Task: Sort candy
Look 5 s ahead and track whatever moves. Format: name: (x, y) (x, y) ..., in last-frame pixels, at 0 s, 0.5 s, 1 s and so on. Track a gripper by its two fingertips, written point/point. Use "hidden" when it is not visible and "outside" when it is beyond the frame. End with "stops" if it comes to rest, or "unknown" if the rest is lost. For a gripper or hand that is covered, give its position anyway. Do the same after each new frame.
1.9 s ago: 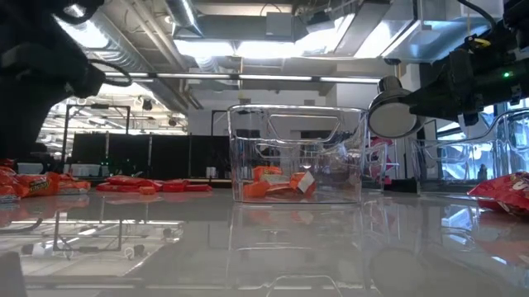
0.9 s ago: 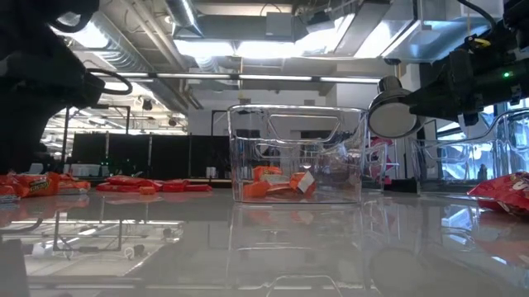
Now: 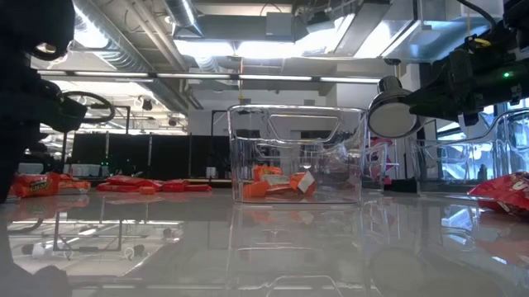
orange wrapped candy: (4, 196) (12, 182) (169, 101) (222, 138) (275, 174) (287, 183) stops
orange crunchy Reese's candy: (34, 185) (31, 186) (31, 186) (31, 186) (31, 186) (31, 186) (31, 186) (31, 186) (31, 186) (33, 186) (62, 169)
robot's left gripper: outside (12, 186)/(20, 184) (180, 108)/(188, 99) (259, 99)/(265, 92) (262, 122)/(273, 114) (240, 104)/(253, 92) (100, 129)/(117, 130) (43, 156)/(66, 163) (25, 185)/(49, 191) (36, 191)/(53, 195) (63, 181)/(69, 182)

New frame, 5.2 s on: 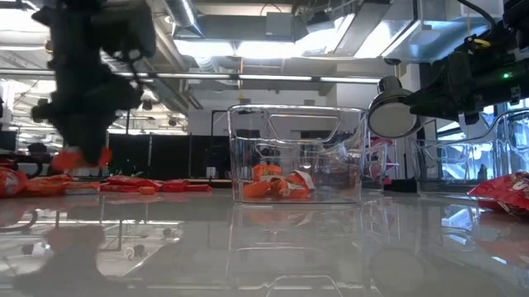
orange crunchy Reese's candy: (81, 158) (199, 90) (240, 101) (264, 140) (262, 188) stops
orange and white wrapped candy: (81, 188) (81, 188) (81, 188) (81, 188) (81, 188) (81, 188) (82, 188) (83, 188) (116, 167) (192, 170) (269, 172)
robot's left gripper: (90, 164)/(96, 163) (210, 95)/(214, 89) (259, 83)/(264, 76) (265, 100)/(275, 85) (176, 122)/(190, 107) (79, 161)/(94, 166) (78, 184)/(93, 188) (78, 193)/(89, 196) (120, 168)/(127, 167) (245, 98)/(250, 90) (267, 108)/(276, 94)

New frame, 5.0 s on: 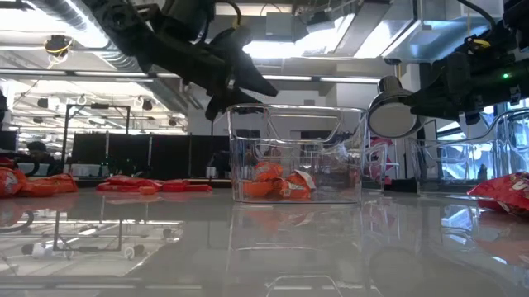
orange wrapped candy: (41, 188) (41, 188) (41, 188) (41, 188) (41, 188) (43, 188) (55, 183) (123, 161) (220, 128) (285, 125) (306, 181)
robot's left gripper: (267, 108)/(276, 94) (234, 107)/(240, 96) (120, 144)/(129, 139) (72, 166)/(85, 168) (49, 180)/(61, 187) (48, 186)/(56, 192) (55, 187)/(55, 187) (147, 145)/(148, 145) (260, 91)/(260, 91) (284, 96)/(285, 94) (252, 97)/(263, 84)

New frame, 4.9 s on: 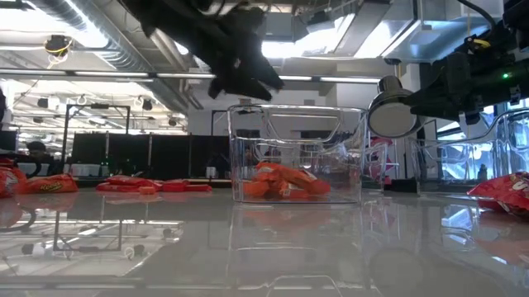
large orange wrapped candy: (6, 182) (6, 182) (6, 182) (6, 182) (79, 151) (152, 120) (225, 88) (258, 122) (292, 155) (325, 189) (325, 189)
robot's left gripper: (269, 97)/(279, 86) (143, 114)/(155, 107) (51, 151)/(60, 153) (9, 173)/(10, 175) (3, 180)/(3, 180) (80, 148)/(81, 148) (232, 76)/(233, 73) (283, 68)/(284, 65) (278, 73)/(283, 57) (167, 118)/(174, 111) (81, 151)/(91, 155)

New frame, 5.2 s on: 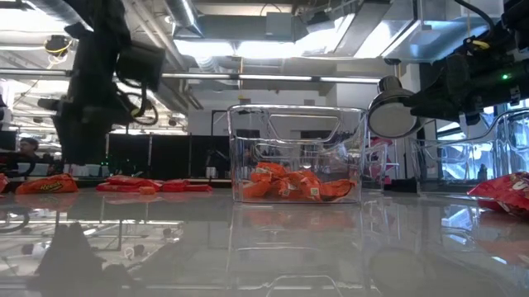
orange Reese's candy: (48, 184) (48, 184) (41, 184) (72, 170) (168, 133) (249, 120) (268, 156) (275, 170) stops
orange and white wrapped candy: hidden hidden (55, 186) (60, 186) (64, 186) (64, 186) (64, 186) (64, 186) (64, 186) (64, 186) (79, 179)
robot's left gripper: (69, 158)/(79, 163) (60, 174)/(70, 180) (54, 183)/(61, 188) (88, 174)/(90, 175) (183, 127)/(185, 126) (265, 93)/(268, 89) (277, 103)/(282, 95) (215, 112)/(227, 97) (108, 126)/(123, 129) (72, 155)/(88, 165) (59, 184)/(78, 191)

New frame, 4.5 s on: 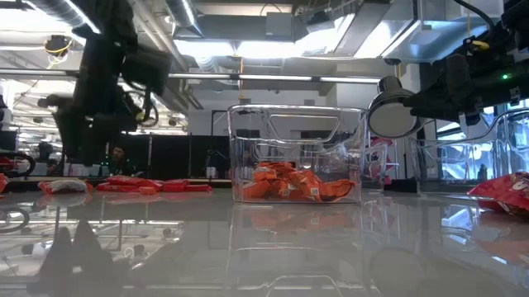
orange and white wrapped candy: (64, 186) (79, 179) (93, 172) (130, 149) (241, 81) (262, 98) (254, 141) (247, 175) stops
robot's left gripper: (72, 155)/(88, 165) (59, 184)/(78, 191) (64, 191)/(76, 194) (130, 155)/(138, 154) (252, 72)/(256, 63) (263, 89)/(271, 74) (185, 128)/(199, 104) (12, 160)/(31, 160) outside outside outside

